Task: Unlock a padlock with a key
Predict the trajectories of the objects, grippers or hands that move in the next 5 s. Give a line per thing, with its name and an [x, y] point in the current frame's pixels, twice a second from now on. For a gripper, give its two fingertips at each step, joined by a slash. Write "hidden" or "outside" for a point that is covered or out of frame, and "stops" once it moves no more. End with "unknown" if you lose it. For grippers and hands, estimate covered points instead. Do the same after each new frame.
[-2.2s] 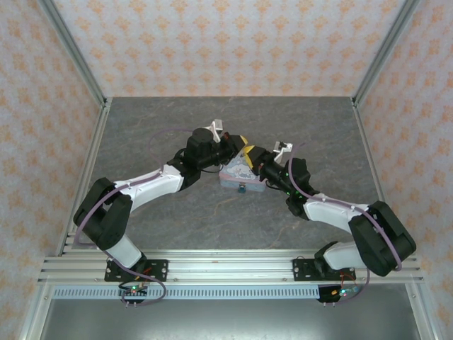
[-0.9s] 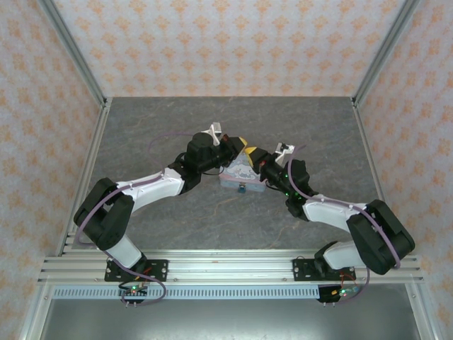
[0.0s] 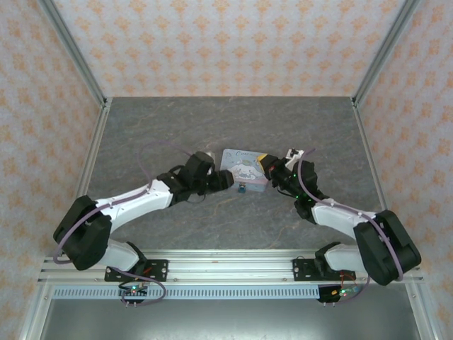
blue and pink tin box: [243, 170] [243, 170] [245, 168] [247, 163] [247, 161] stops
robot's left gripper: [219, 184]/[233, 181] [228, 196]/[241, 198] [237, 188]/[248, 191] [242, 183]/[252, 185] [245, 180]/[254, 181] [245, 180]/[253, 179] [247, 180]/[255, 179] [247, 180]/[254, 178] [253, 180]/[259, 177] [248, 181]/[253, 178] [247, 181]/[251, 178]

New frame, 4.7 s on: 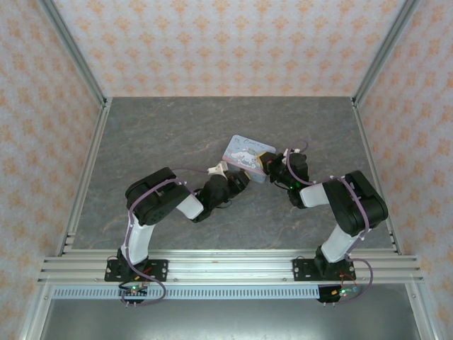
small silver key: [255, 159] [255, 159] [255, 159] [256, 162] [256, 177] [259, 186] [260, 183] [257, 177] [255, 175] stops
robot's left gripper: [247, 181]/[252, 178] [248, 181]/[252, 178] [250, 179]/[251, 179] [248, 179]/[248, 179] [246, 175]/[246, 175] [248, 175]/[249, 175] [253, 169]/[254, 168] stops
robot's right gripper: [255, 157]/[255, 157] [255, 157]/[255, 157] [255, 157]/[255, 157] [256, 162]/[256, 162] [258, 181]/[258, 181] [259, 191]/[259, 191] [261, 185]/[261, 185] [257, 178]/[257, 178] [255, 174]/[255, 174] stops

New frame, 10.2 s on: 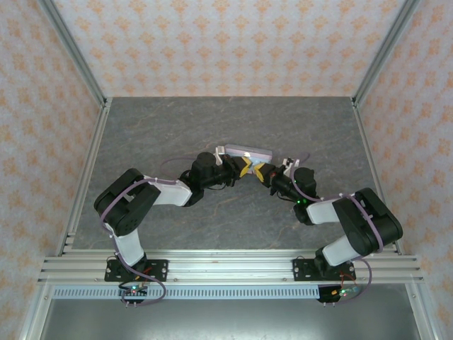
blue and pink tin box: [248, 159] [247, 159] [246, 158] [245, 157] [246, 158] [244, 156] [242, 155] [241, 153] [241, 151] [249, 160] [248, 161]
small blue padlock: [249, 162] [248, 161] [248, 161] [247, 160] [248, 161] [247, 161] [245, 161] [244, 161] [244, 163] [250, 169] [248, 174]
small silver key: [253, 168] [252, 166] [251, 165] [250, 164] [251, 163] [250, 163] [248, 164] [247, 164] [247, 166] [252, 172] [251, 179]
robot's left gripper: [253, 166]/[253, 166] [252, 165]/[253, 164] [252, 166]/[252, 165] [251, 164]/[251, 163] [251, 165]/[251, 164] [251, 165]/[251, 164] [248, 162]/[249, 161] [248, 165]/[249, 164] [248, 167]/[248, 166] [252, 173]/[253, 172] [249, 178]/[249, 177]
robot's right gripper: [253, 169]/[253, 169] [253, 166]/[253, 166] [252, 167]/[252, 167] [250, 165]/[250, 165] [251, 165]/[251, 165] [250, 164]/[250, 164] [247, 161]/[247, 161] [245, 163]/[245, 163] [244, 164]/[246, 169] [249, 168]/[255, 174] [251, 182]/[260, 183]

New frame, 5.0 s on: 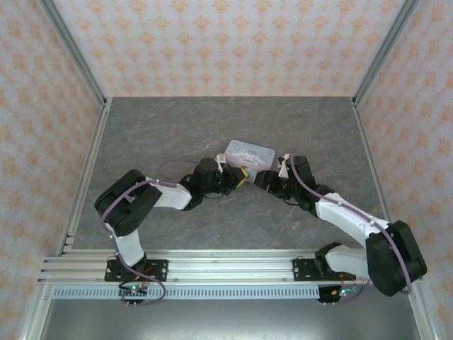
small blue padlock: [248, 174] hidden hidden hidden hidden hidden [241, 183] [246, 178] [248, 174] stops
robot's left gripper: [249, 178]/[249, 177] [250, 181]/[251, 180] [251, 181]/[252, 180] [251, 180]/[252, 179] [251, 180]/[252, 179] [249, 178]/[250, 178] [245, 188]/[246, 187] [234, 194]/[244, 188] [226, 169]/[238, 162] [221, 158]/[235, 152] [221, 160]/[235, 155]
robot's right gripper: [251, 182]/[260, 183] [247, 186]/[256, 182] [248, 191]/[256, 186] [246, 186]/[252, 182] [247, 185]/[250, 183] [241, 188]/[251, 182] [239, 193]/[250, 191] [246, 175]/[257, 177] [251, 175]/[260, 178] [249, 180]/[256, 181] [243, 176]/[249, 177]

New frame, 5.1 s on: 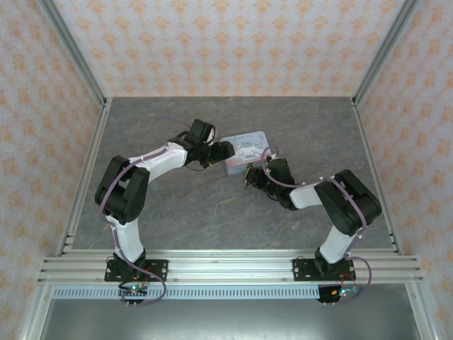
blue and pink tin box: [247, 153] [247, 153] [248, 154] [251, 154] [253, 153] [256, 151] [255, 149] [256, 149] stops
small blue padlock: [248, 174] [249, 174] [251, 174] [256, 172] [260, 169] [265, 165] [267, 161] [269, 160] [270, 158] stops
small silver key: [246, 184] [247, 184] [247, 184] [249, 183] [256, 178] [260, 172] [264, 169] [267, 166] stops
robot's left gripper: [220, 160]/[235, 155] [220, 160]/[234, 154] [215, 162]/[231, 158] [218, 162]/[235, 162] [222, 162]/[238, 162] [226, 161]/[240, 161] [229, 160]/[243, 160] [230, 160]/[243, 159] [232, 159]/[245, 158] stops
robot's right gripper: [243, 176]/[249, 177] [245, 177]/[245, 177] [248, 178]/[248, 178] [252, 178]/[252, 178] [255, 175]/[255, 175] [261, 168]/[261, 168] [264, 165]/[264, 165] [267, 165]/[267, 165] [268, 161]/[268, 161] stops

